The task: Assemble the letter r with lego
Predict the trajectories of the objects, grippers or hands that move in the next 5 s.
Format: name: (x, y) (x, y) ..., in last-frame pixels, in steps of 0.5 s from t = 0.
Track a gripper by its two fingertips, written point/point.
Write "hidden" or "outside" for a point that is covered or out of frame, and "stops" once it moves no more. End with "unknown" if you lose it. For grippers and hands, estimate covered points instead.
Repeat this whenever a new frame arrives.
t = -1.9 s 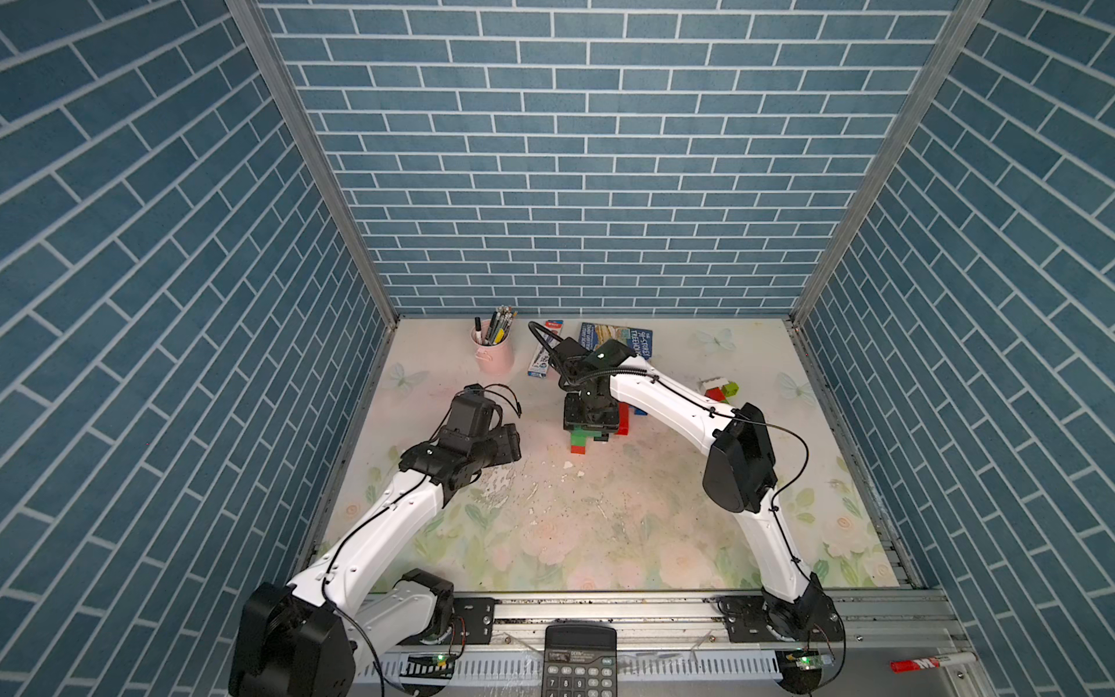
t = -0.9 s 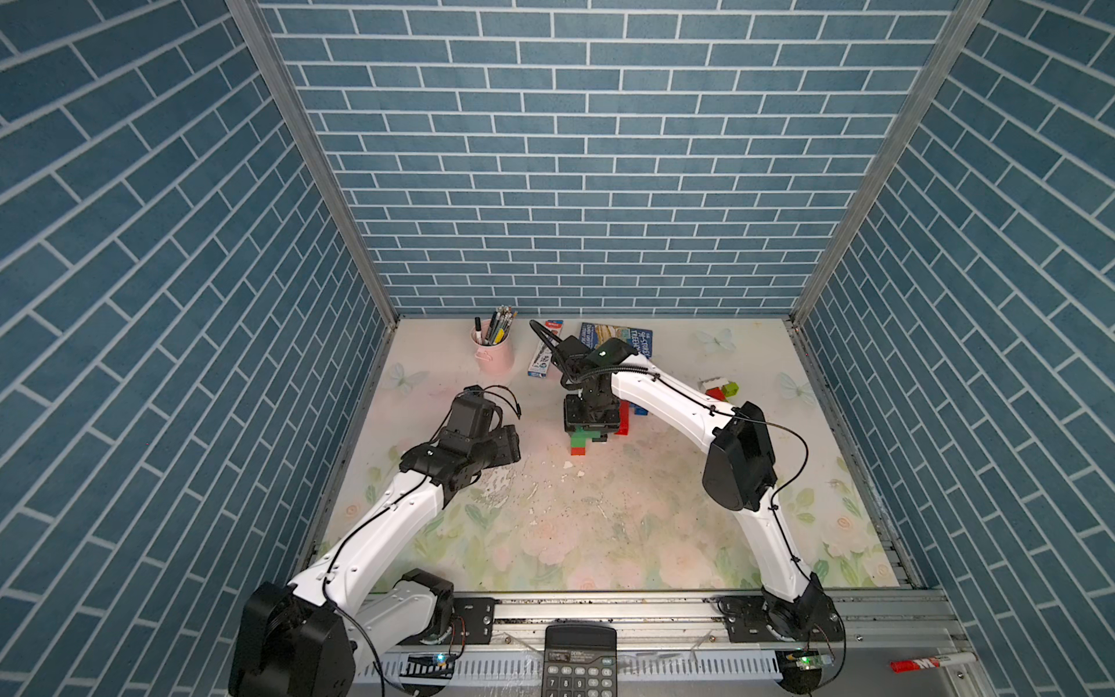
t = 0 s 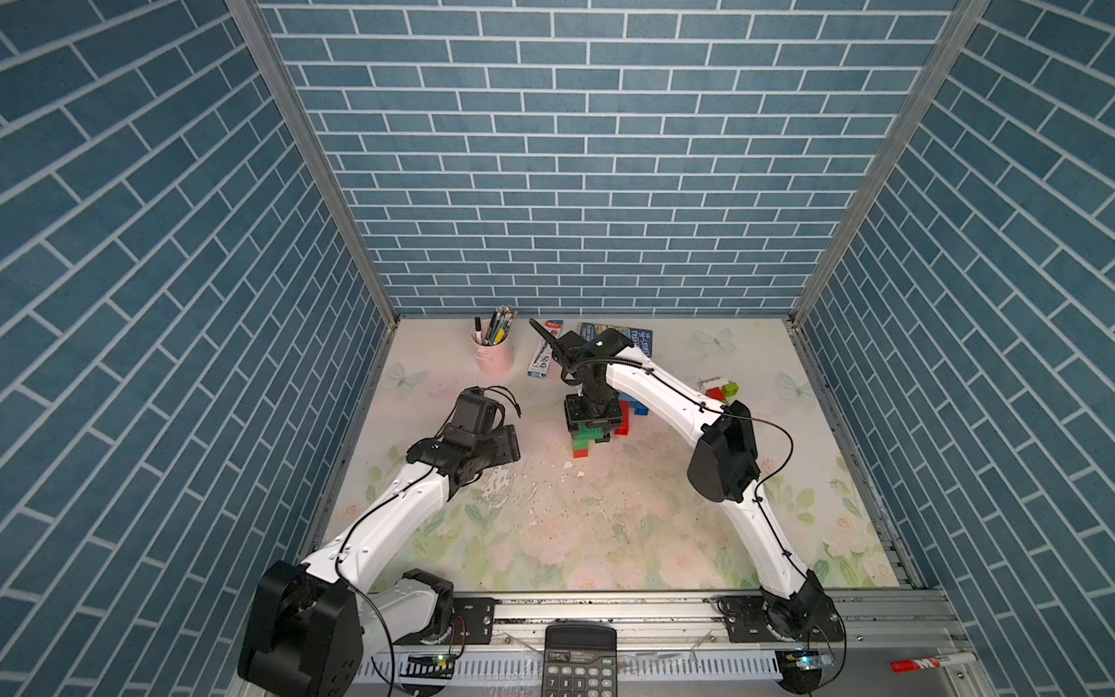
robot's left gripper: (484, 448)/(516, 440) (485, 443)/(516, 435) (484, 437)/(516, 429) (485, 434)/(516, 426) (484, 434)/(515, 426) (485, 422)/(516, 414) stops

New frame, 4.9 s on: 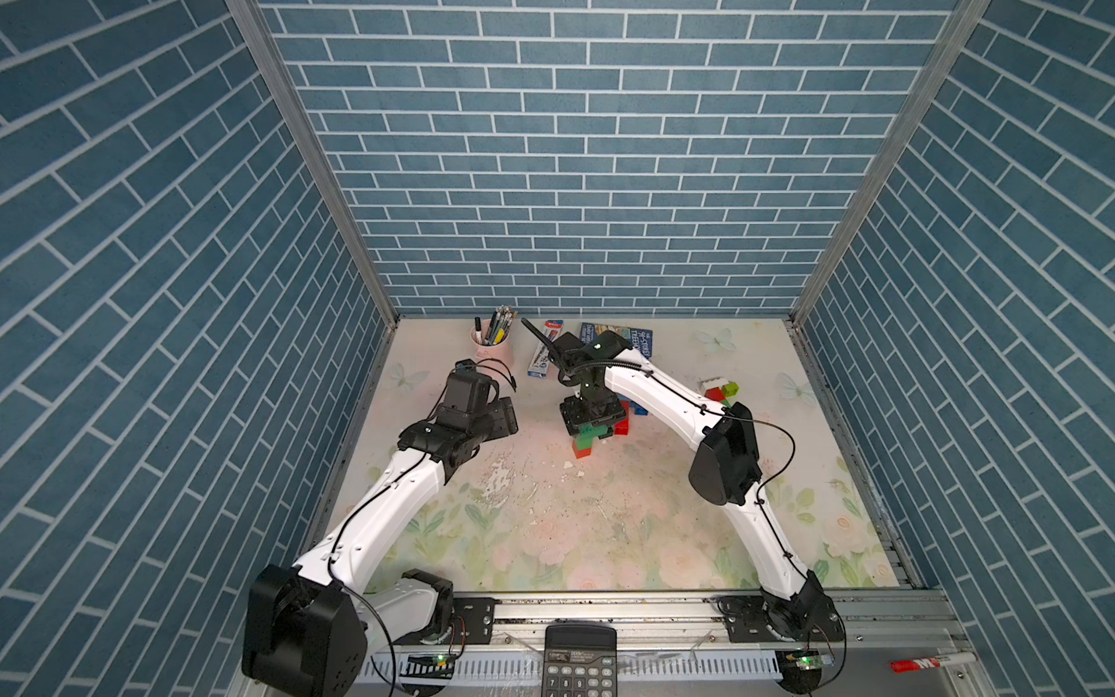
robot's left gripper: (478, 418)/(512, 410) (475, 417)/(509, 410) (474, 417)/(510, 410) (504, 407)/(540, 409) (555, 424)/(589, 437) (559, 425)/(592, 443) (563, 424)/(593, 441) (564, 427)/(592, 443) (575, 427)/(587, 433) (576, 408)/(602, 420) (586, 413)/(613, 427)
robot's right gripper: (573, 434)/(606, 424) (567, 434)/(600, 425) (561, 432)/(602, 421) (605, 378)/(648, 377) (633, 409)/(672, 415) (654, 415)/(693, 424) (656, 418)/(696, 427) (658, 421)/(698, 430) (660, 419)/(701, 427) (662, 412)/(702, 420) (667, 401)/(706, 411)

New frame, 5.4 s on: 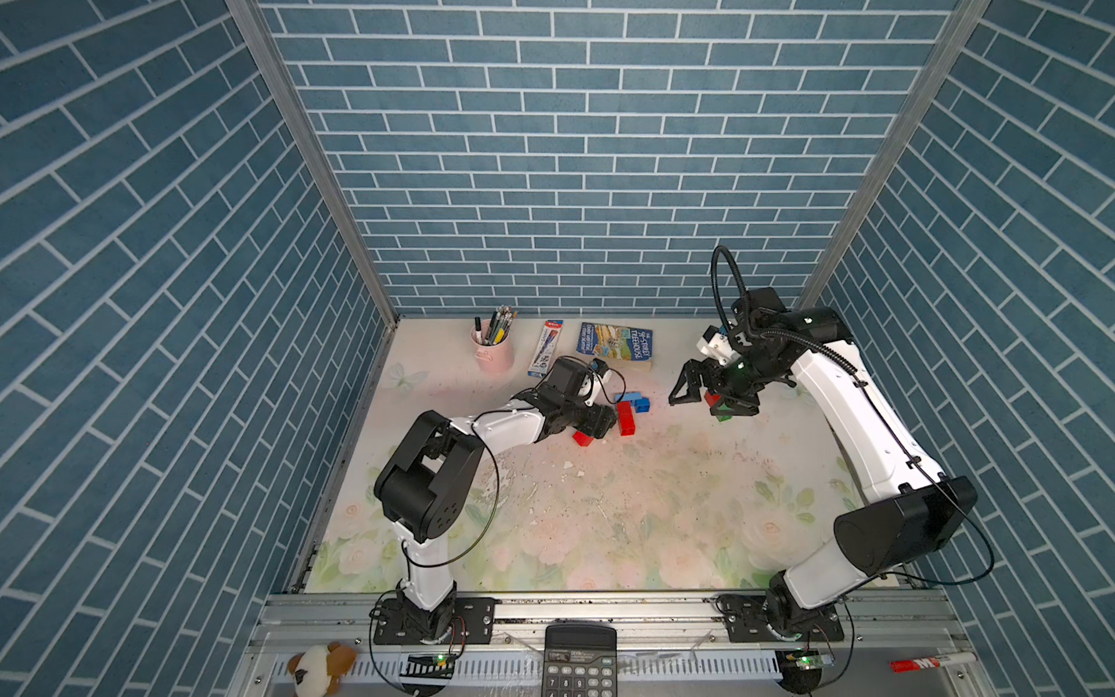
robot's left gripper: (591, 406)/(616, 420) (594, 412)/(612, 422) (599, 411)/(610, 417) (600, 409)/(611, 414) (575, 408)/(586, 408) (567, 419)/(577, 415) (558, 417)/(580, 408) (538, 401)/(570, 396) (558, 416)/(597, 422) (551, 437)/(591, 442) (556, 441)/(595, 445)

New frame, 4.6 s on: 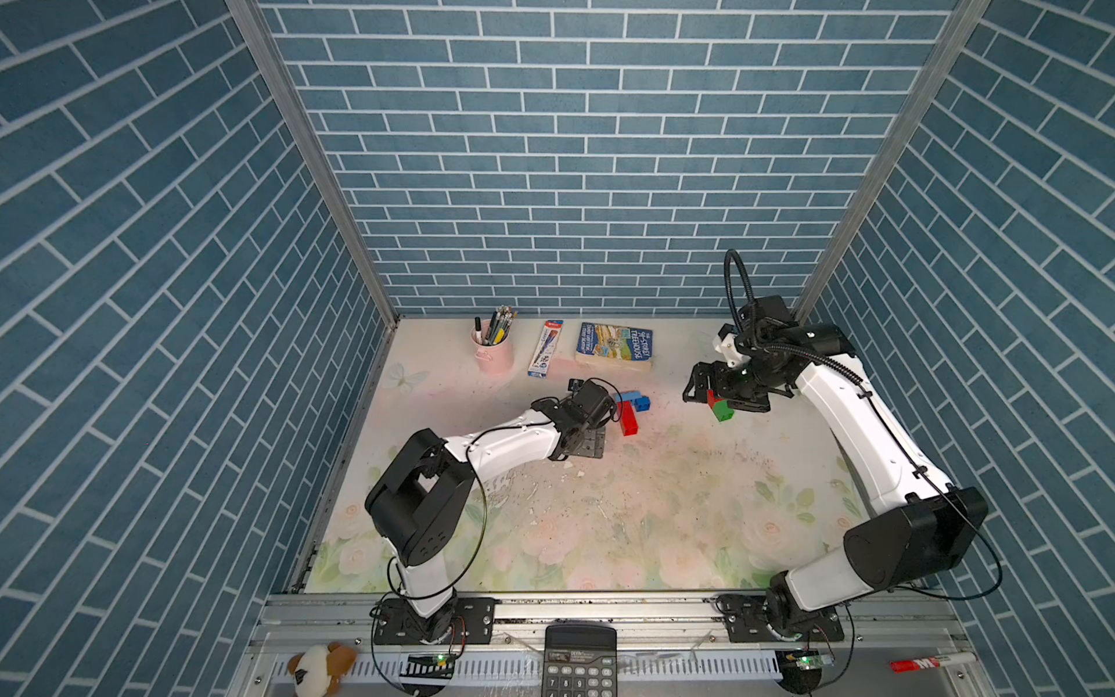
robot's left gripper: (553, 437)/(593, 442) (555, 441)/(594, 445) (547, 443)/(585, 446) (537, 446)/(576, 449) (527, 446)/(566, 448) (522, 446)/(561, 447) (495, 434)/(540, 432) (462, 428)/(509, 422) (453, 425)/(500, 419) stops
robot's right gripper: (685, 397)/(727, 404) (689, 398)/(732, 405) (689, 398)/(731, 406) (689, 398)/(731, 406) (690, 400)/(731, 408) (692, 402)/(734, 411) (697, 394)/(738, 405) (705, 381)/(741, 394) (697, 390)/(730, 405) (684, 397)/(716, 412) (685, 390)/(721, 403)

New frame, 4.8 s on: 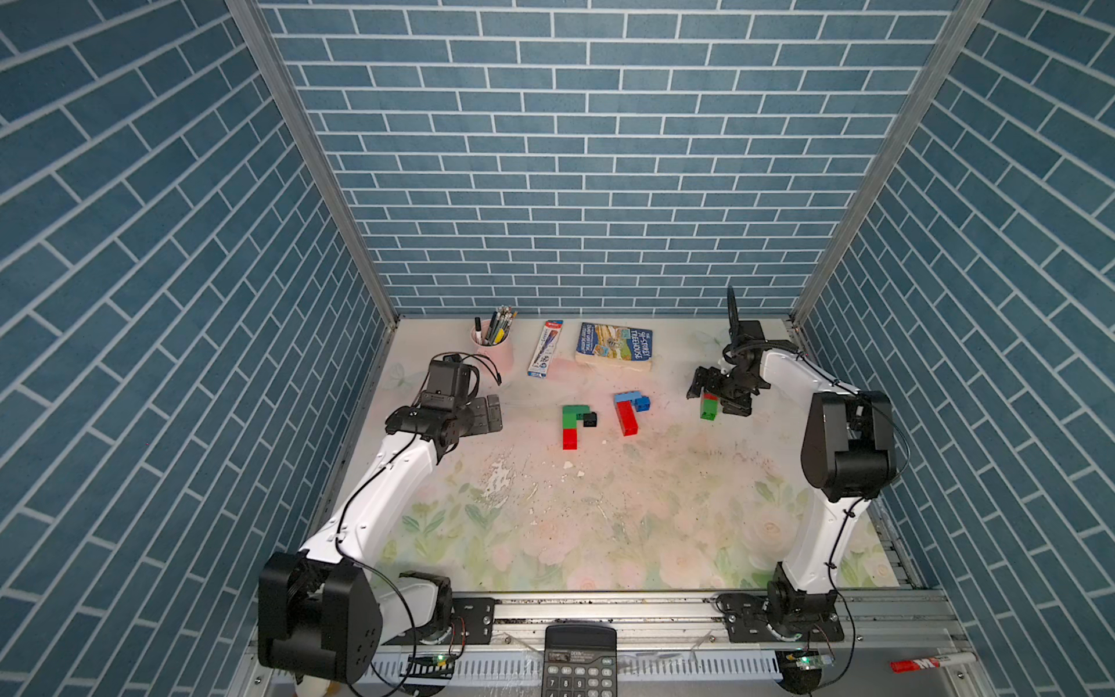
robot's left gripper: (450, 417)/(495, 411) (447, 422)/(492, 415) (436, 436)/(483, 427) (435, 438)/(481, 428) (436, 436)/(482, 426) (418, 420)/(466, 414) (433, 419)/(477, 416) (438, 414)/(480, 415) stops
robot's right gripper: (687, 396)/(721, 410) (642, 402)/(677, 411) (616, 406)/(650, 414) (597, 415)/(630, 423) (606, 413)/(644, 419) (710, 418)/(756, 418) (731, 420)/(777, 422) (741, 411)/(784, 416) stops

